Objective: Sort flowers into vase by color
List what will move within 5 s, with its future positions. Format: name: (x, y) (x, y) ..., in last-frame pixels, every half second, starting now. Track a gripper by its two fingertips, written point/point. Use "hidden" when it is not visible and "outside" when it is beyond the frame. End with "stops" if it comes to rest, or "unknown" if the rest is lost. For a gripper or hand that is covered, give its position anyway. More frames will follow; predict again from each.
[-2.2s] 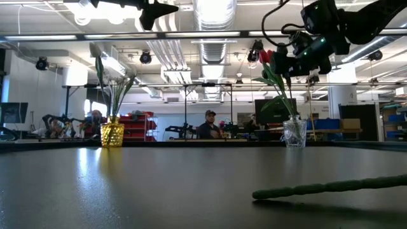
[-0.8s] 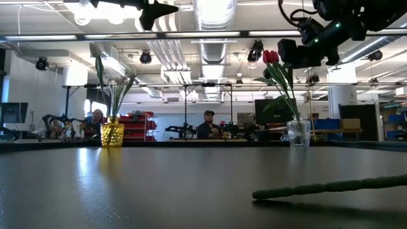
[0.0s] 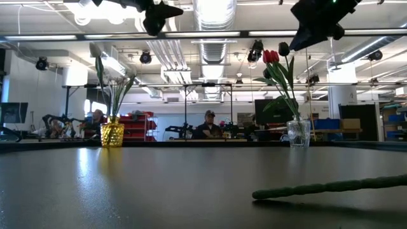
white flower bunch with green stem: (356, 185) (356, 185) (356, 185) (356, 185) (356, 185) (356, 184) (355, 184) (355, 183) (343, 109) (350, 123) (292, 82)
robot's left gripper: (181, 12)/outside (215, 3)/(215, 3) (296, 27)/(296, 27) (383, 56)/(383, 56) outside outside outside outside (405, 105)/(405, 105) outside (362, 73)/(362, 73)
robot's right gripper: (290, 49)/(295, 50) (295, 42)/(295, 42) (302, 41)/(302, 41) (306, 40)/(306, 40) (307, 41)/(307, 41) (307, 41)/(307, 41) (307, 41)/(307, 41) (307, 41)/(307, 41) (306, 35)/(306, 36) (305, 22)/(305, 23) (304, 19)/(304, 19)

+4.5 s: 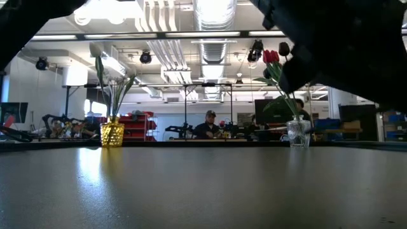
white flower bunch with green stem: (350, 123) (292, 82) (234, 41) (183, 8) (161, 5) (156, 5) (161, 5) (169, 5) (173, 5) (177, 5) (179, 5)
robot's left gripper: outside (362, 73)/(362, 73) (251, 19)/(251, 19) (182, 14)/(182, 14) (170, 0)/(170, 0) outside (167, 8)/(166, 4) (171, 14)/(168, 3) (181, 6)/outside (179, 3)/(179, 2) (180, 6)/(179, 6)
robot's right gripper: (305, 22)/(305, 23) (304, 19)/(304, 19) outside outside outside outside outside outside outside outside outside

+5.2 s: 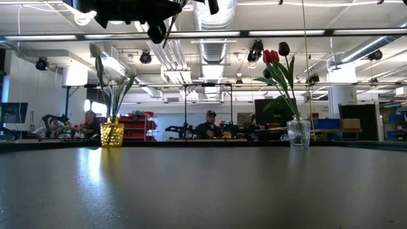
white flower bunch with green stem: (179, 6) (176, 14) (167, 26) (149, 40) (129, 53) (121, 66) (121, 75) (121, 85) (120, 87) stops
robot's left gripper: (180, 9)/(180, 9) (177, 21)/(177, 21) (167, 34)/(167, 34) (143, 60)/(143, 60) (122, 72)/(122, 72) (118, 76)/(119, 76) (123, 84)/(123, 84) (122, 92)/(122, 92) (119, 88)/(125, 89) (117, 81)/(124, 83) (118, 76)/(125, 76)

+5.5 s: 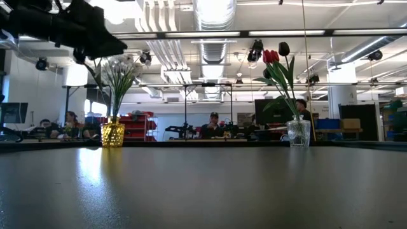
robot's left gripper: (123, 53)/(127, 50) (127, 32)/(127, 32) (129, 33)/(129, 33) (134, 39)/(134, 39) (128, 59)/(128, 59) (120, 69)/(120, 69) (118, 82)/(118, 82) (118, 82)/(118, 82) (118, 86)/(118, 86) stops
robot's right gripper: outside outside (255, 18)/(255, 18) (300, 44)/(300, 44) (318, 57)/(318, 57) (311, 71)/(311, 71) (309, 80)/(309, 80) (309, 85)/(309, 85) stops

